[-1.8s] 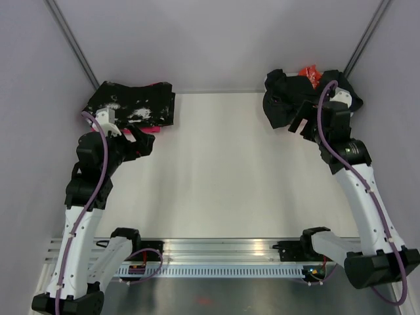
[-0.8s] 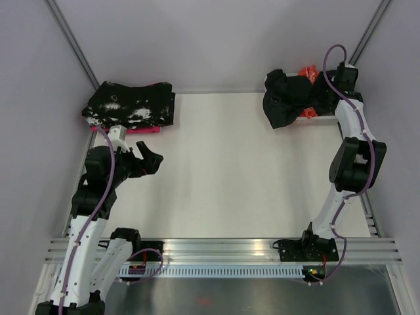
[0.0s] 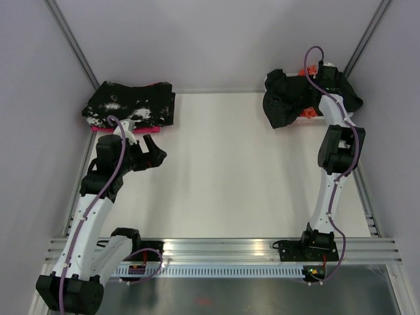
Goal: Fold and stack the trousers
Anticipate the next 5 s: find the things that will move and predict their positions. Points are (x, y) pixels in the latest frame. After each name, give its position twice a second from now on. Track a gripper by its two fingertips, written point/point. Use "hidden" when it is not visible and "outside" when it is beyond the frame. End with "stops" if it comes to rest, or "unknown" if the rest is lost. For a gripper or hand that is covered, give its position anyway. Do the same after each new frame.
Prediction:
black trousers: (303, 96) (303, 96) (303, 96) (303, 95) (302, 94) (294, 89) (247, 115) (234, 134) (244, 138) (249, 141) (251, 141)
white plastic basket: (310, 98) (310, 98) (310, 98) (310, 98) (309, 98) (307, 100) (301, 103) stops
red patterned garment: (310, 93) (310, 93) (310, 93) (310, 93) (309, 94) (306, 96) (301, 98) stops
robot's left gripper: (146, 156)/(165, 153) (145, 158)/(165, 155) (145, 159)/(165, 158) (146, 160)/(166, 159) (150, 161)/(169, 160) (154, 158)/(172, 157) (159, 156)/(176, 155) (157, 157)/(174, 157) (169, 167)/(182, 167) (179, 175)/(192, 179) (193, 187)/(206, 194)
robot's right gripper: (304, 96)/(304, 96) (303, 60)/(316, 64) (281, 110)/(298, 111) (291, 110)/(296, 109) (290, 100)/(290, 100) (261, 66)/(261, 66) (195, 98)/(195, 98) (187, 149)/(187, 149) (215, 139)/(215, 139) (248, 145)/(248, 145) (255, 146)/(255, 146)

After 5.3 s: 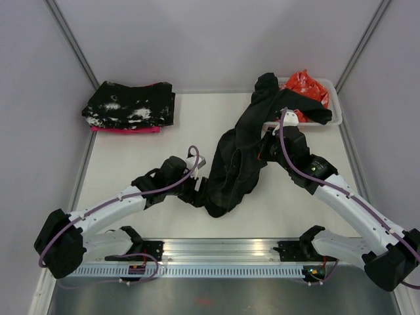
black trousers: (251, 141) (251, 140) (239, 141) (204, 145) (185, 146) (177, 148) (177, 143) (174, 136) (159, 135) (144, 145) (146, 150)
white plastic basket: (300, 103) (300, 103) (298, 104) (291, 107) (282, 108) (280, 103) (281, 103) (278, 103) (276, 104) stops
red patterned garment: (301, 98) (301, 98) (299, 99) (293, 101) (285, 101) (283, 97) (283, 97) (277, 99) (274, 101) stops
robot's left gripper: (196, 192)/(210, 201) (204, 193)/(210, 197) (172, 146)/(172, 146) (127, 141)/(127, 141) (114, 150)/(114, 150) (100, 146)/(100, 146) (96, 143)/(96, 143) (81, 131)/(81, 131) (44, 116)/(44, 116) (32, 121)/(32, 121) (38, 131)/(38, 131)
robot's right gripper: (255, 145)/(255, 145) (251, 147)/(251, 147) (250, 148)/(250, 148) (239, 140)/(261, 140) (238, 127)/(257, 132) (263, 116)/(278, 126) (280, 116)/(290, 126) (291, 122)/(291, 122) (290, 116)/(303, 130) (304, 102)/(318, 117) (301, 117)/(311, 131)

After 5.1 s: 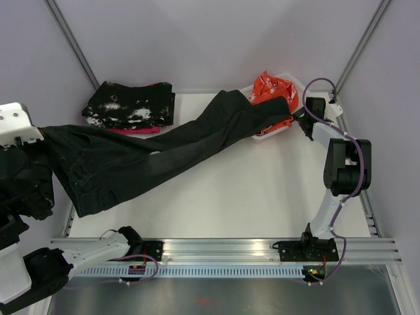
black trousers: (146, 151) (159, 155) (158, 154) (148, 153) (154, 150) (179, 151) (195, 154) (202, 159) (207, 164) (207, 168) (200, 171)
white plastic basket: (274, 106) (279, 108) (280, 109) (292, 109) (306, 107) (309, 105) stops
red patterned garment: (273, 102) (276, 104) (278, 105) (290, 104) (303, 102) stops
robot's left gripper: (43, 132)/(43, 132) (56, 134)/(56, 134) (56, 133)/(56, 133) (41, 133)/(41, 133) (24, 129)/(24, 129) (87, 121)/(87, 121) (131, 133)/(131, 133) (201, 132)/(201, 132) (176, 140)/(176, 140) (157, 162)/(157, 162) (149, 164)/(149, 164)
robot's right gripper: (301, 117)/(312, 132) (309, 115)/(318, 131) (314, 117)/(316, 121) (323, 122)/(323, 122) (340, 132)/(340, 132) (333, 116)/(337, 133) (327, 105)/(340, 122) (292, 111)/(307, 123) (272, 143)/(288, 154) (278, 136)/(278, 136) (301, 115)/(301, 115)

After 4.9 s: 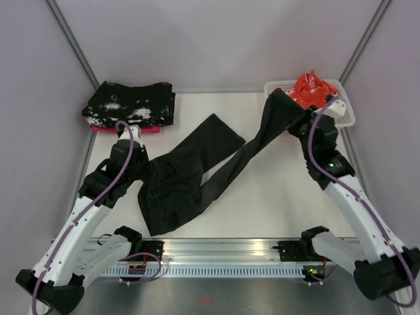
black trousers: (201, 169) (195, 180) (206, 184) (200, 184) (196, 184) (197, 184) (203, 183) (208, 182) (208, 177) stops
robot's left gripper: (150, 165)/(150, 165) (144, 166)/(144, 166) (139, 168)/(139, 168) (125, 161)/(125, 161) (120, 164)/(120, 164) (119, 163)/(119, 163) (112, 157)/(112, 157) (112, 153)/(112, 153) (121, 139)/(121, 139) (122, 137)/(122, 137) (124, 145)/(124, 145)
robot's right gripper: (292, 113)/(292, 113) (302, 175)/(302, 175) (277, 152)/(298, 158) (233, 132)/(251, 132) (225, 131)/(241, 128) (242, 144)/(242, 144) (308, 170)/(308, 170) (336, 168)/(336, 168) (343, 151)/(343, 151) (356, 148)/(356, 148) (352, 152)/(352, 152)

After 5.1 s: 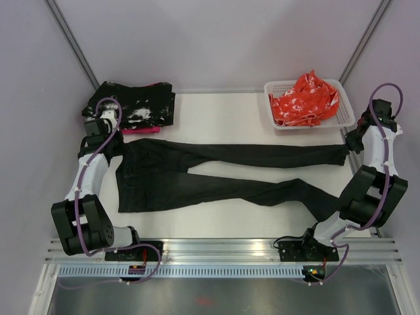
robot's left gripper: (126, 147)/(126, 147) (125, 146)/(125, 146) (126, 140)/(126, 140) (130, 151)/(130, 151) (130, 147)/(130, 147) (129, 145)/(129, 145) (114, 149)/(134, 142) (102, 161)/(120, 146) (122, 199)/(132, 179) (126, 215)/(134, 194) (133, 210)/(135, 202)
robot's right gripper: (349, 148)/(349, 148) (349, 145)/(349, 145) (366, 159)/(366, 159) (346, 152)/(346, 152) (349, 148)/(349, 148) (347, 145)/(347, 145) (337, 132)/(351, 148) (311, 103)/(332, 114) (250, 142)/(270, 147) (251, 149)/(270, 155) (258, 151)/(279, 158)

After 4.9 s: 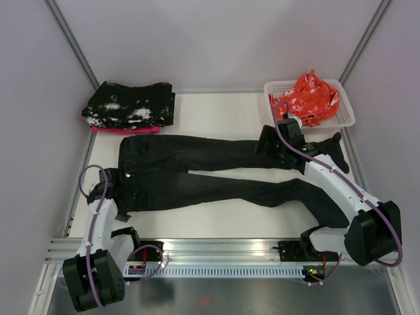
black trousers: (217, 173) (217, 174) (218, 178) (219, 179) (219, 179) (219, 178) (217, 176) (208, 169) (209, 172) (208, 172) (206, 171)
robot's left gripper: (130, 215)/(137, 197) (119, 197)/(119, 197) (109, 192)/(109, 192) (111, 193)/(111, 193) (111, 193)/(111, 193) (113, 193)/(113, 193) stops
robot's right gripper: (256, 149)/(276, 156) (266, 156)/(287, 163) (274, 179)/(293, 190) (276, 190)/(292, 200) (277, 187)/(294, 199) (285, 184)/(298, 196) (290, 188)/(290, 188) (302, 171)/(307, 175) (296, 173)/(309, 192) (293, 178)/(304, 188) (308, 174)/(308, 174)

